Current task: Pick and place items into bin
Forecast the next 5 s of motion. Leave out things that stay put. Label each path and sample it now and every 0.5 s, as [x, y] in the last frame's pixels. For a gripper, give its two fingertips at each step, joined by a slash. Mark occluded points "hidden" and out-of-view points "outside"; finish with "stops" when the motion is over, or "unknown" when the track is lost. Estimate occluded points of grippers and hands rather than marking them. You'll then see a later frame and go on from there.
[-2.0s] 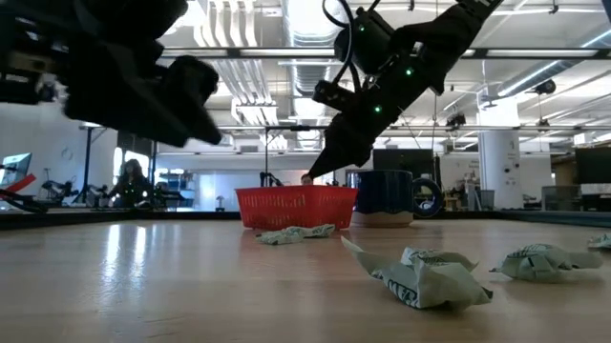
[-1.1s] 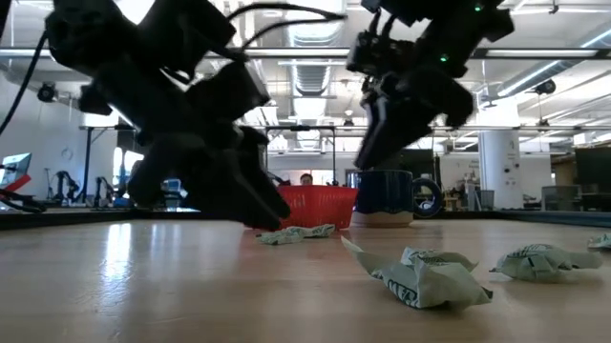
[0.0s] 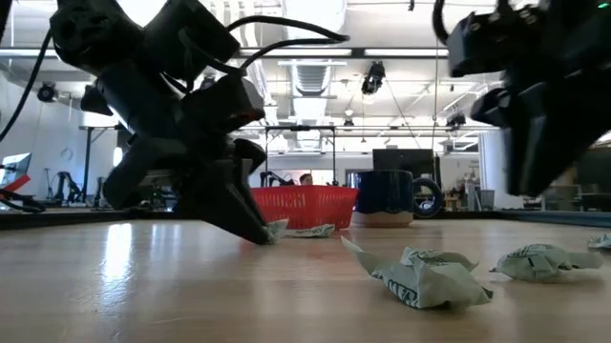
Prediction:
crumpled paper wrapper: hidden hidden hidden hidden hidden [513, 178] [449, 137] [347, 125] [317, 138] hidden hidden
crumpled paper wrapper: [605, 242] [605, 242] [605, 242] [601, 241] [589, 240] [577, 238] stops
robot's left gripper: [265, 241]/[264, 242] [271, 155]/[271, 155] [278, 155]/[278, 157] [276, 149]/[280, 161] [279, 124]/[282, 134] [272, 104]/[272, 114] [252, 115]/[242, 123] [225, 156]/[211, 160] [221, 193]/[205, 204] [256, 179]/[246, 190] [274, 193]/[274, 197]
robot's right gripper: [530, 194]/[517, 193] outside/[592, 193] outside outside outside/[602, 237] [582, 226]/[582, 226] [453, 136]/[453, 136] [354, 133]/[354, 133] [318, 145]/[318, 145] [313, 157]/[315, 156] [311, 125]/[311, 123]

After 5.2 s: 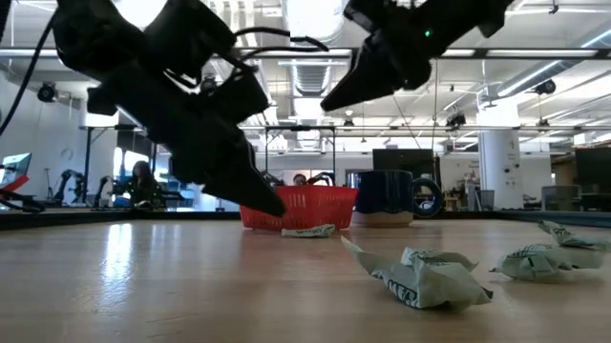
crumpled paper wrapper: [309, 232] [310, 230] [303, 226] [275, 218] [272, 186] hidden hidden hidden hidden hidden hidden
crumpled paper wrapper: [576, 238] [576, 238] [576, 238] [576, 238] [576, 238] [576, 238] [573, 236] [576, 236] [576, 232] [570, 226] [470, 152]
robot's left gripper: [279, 208]/[281, 214] [290, 233]/[296, 239] [288, 241]/[289, 241] [249, 218]/[249, 218] [259, 160]/[259, 160] [257, 176]/[256, 180] [258, 168]/[257, 181] [257, 169]/[256, 181] [254, 171]/[253, 183] [254, 151]/[254, 162] [234, 128]/[233, 133]
robot's right gripper: [324, 109]/[323, 108] [350, 81]/[347, 83] [362, 94]/[358, 95] [401, 126]/[395, 127] [449, 139]/[441, 145] [523, 164]/[509, 172] [552, 213]/[540, 219] [553, 209]/[540, 214] [599, 243]/[574, 238] [588, 244]/[583, 243] [470, 164]/[469, 164]

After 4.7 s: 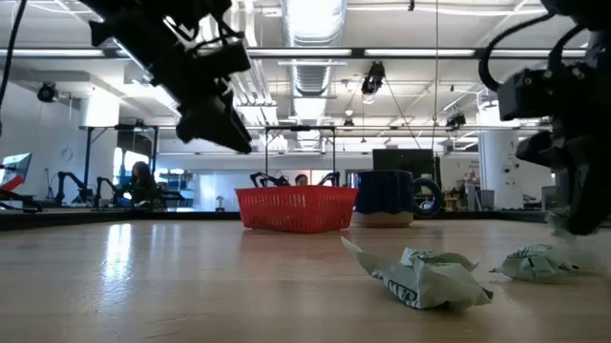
crumpled paper wrapper: [568, 223] [405, 105] [335, 125] [313, 171] hidden hidden hidden hidden hidden hidden hidden
crumpled paper wrapper: [422, 280] [422, 280] [422, 280] [422, 280] [422, 280] [422, 280] [422, 280] [419, 276] [392, 263] [346, 223] [295, 167]
crumpled paper wrapper: [438, 264] [438, 264] [438, 264] [438, 264] [438, 264] [438, 264] [438, 264] [442, 264] [434, 261] [427, 257] [425, 252]
robot's left gripper: [246, 140]/[247, 150] [229, 136]/[221, 135] [224, 168]/[196, 161] [213, 170]/[179, 162] [247, 152]/[221, 149] [312, 138]/[275, 140] [393, 211]/[355, 224] [397, 264]/[368, 280] [371, 280]/[370, 281] [305, 211]/[305, 211] [282, 164]/[282, 164]
robot's right gripper: [577, 233]/[577, 233] [409, 115]/[409, 115] [342, 141]/[342, 140] [321, 175]/[321, 174] [333, 168]/[333, 161] [437, 157]/[433, 156] [499, 173]/[493, 171] [523, 175]/[516, 174] [521, 174]/[515, 173] [510, 171]/[505, 171] [502, 171]/[498, 170]

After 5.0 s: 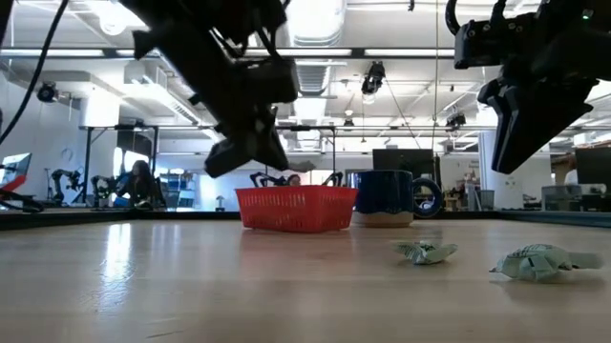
crumpled paper wrapper: [295, 167] [289, 186] stops
crumpled paper wrapper: hidden hidden hidden hidden hidden hidden hidden hidden [413, 82] [348, 126] [327, 149]
robot's left gripper: [282, 164]/[282, 164] [278, 169]/[276, 177] [260, 156]/[258, 168] [240, 157]/[237, 170] [239, 152]/[237, 163] [241, 151]/[239, 162] [240, 151]/[239, 163] [240, 151]/[239, 163] [240, 150]/[238, 162] [234, 123]/[228, 132] [220, 96]/[208, 103]
robot's right gripper: [502, 171]/[498, 170] [513, 187]/[507, 185] outside outside outside outside outside outside [405, 78]/[405, 78] [345, 119]/[345, 119] [323, 151]/[323, 151]

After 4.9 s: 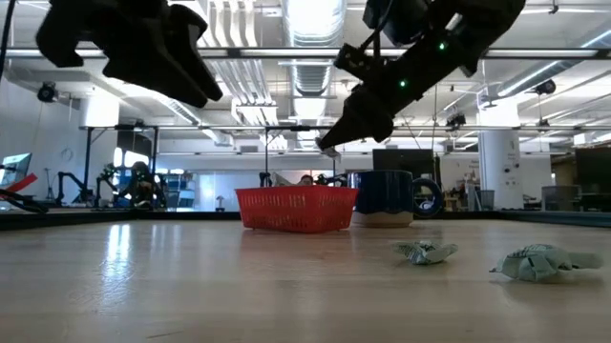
crumpled paper wrapper: [425, 252] [425, 252] [425, 252] [425, 252] [426, 252] [429, 251] [414, 236] [351, 194] [300, 160] hidden hidden
robot's left gripper: [220, 96]/[209, 102] [224, 98]/[213, 105] [288, 84]/[269, 91] [375, 158]/[356, 171] [422, 197]/[401, 214] [420, 243]/[401, 264] [409, 256]/[408, 256] [342, 173]/[342, 173] [287, 166]/[287, 166] [278, 170]/[276, 180] [273, 149]/[269, 161]
robot's right gripper: [321, 145]/[321, 145] [325, 157]/[327, 156] [375, 166]/[371, 165] [458, 144]/[448, 149] [525, 140]/[510, 147] [527, 139]/[515, 146] [519, 139]/[509, 145] [501, 129]/[489, 137] [492, 179]/[479, 183] [529, 201]/[493, 211] [557, 225]/[514, 234]

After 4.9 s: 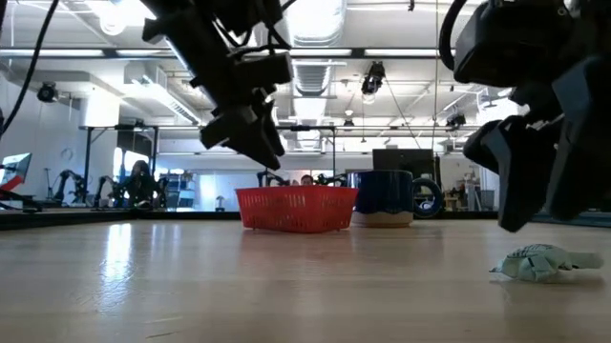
crumpled paper wrapper: [544, 263] [544, 263] [535, 260] [523, 256] [423, 190] [337, 133] [316, 143] [301, 157] [299, 165] hidden hidden
robot's left gripper: [279, 153]/[275, 166] [258, 134]/[255, 144] [245, 124]/[243, 131] [243, 125]/[242, 132] [243, 122]/[242, 130] [242, 125]/[241, 132] [245, 123]/[244, 130] [247, 121]/[247, 127] [251, 114]/[252, 120] [252, 112]/[253, 117] [253, 110]/[255, 116]
robot's right gripper: [552, 214]/[510, 225] [562, 251]/[518, 254] [573, 255]/[544, 257] [526, 244]/[526, 244] [442, 178]/[442, 178] [361, 124]/[361, 124] [331, 143]/[331, 143] [317, 148]/[317, 148] [315, 168]/[315, 168] [308, 159]/[311, 155] [305, 150]/[311, 143]

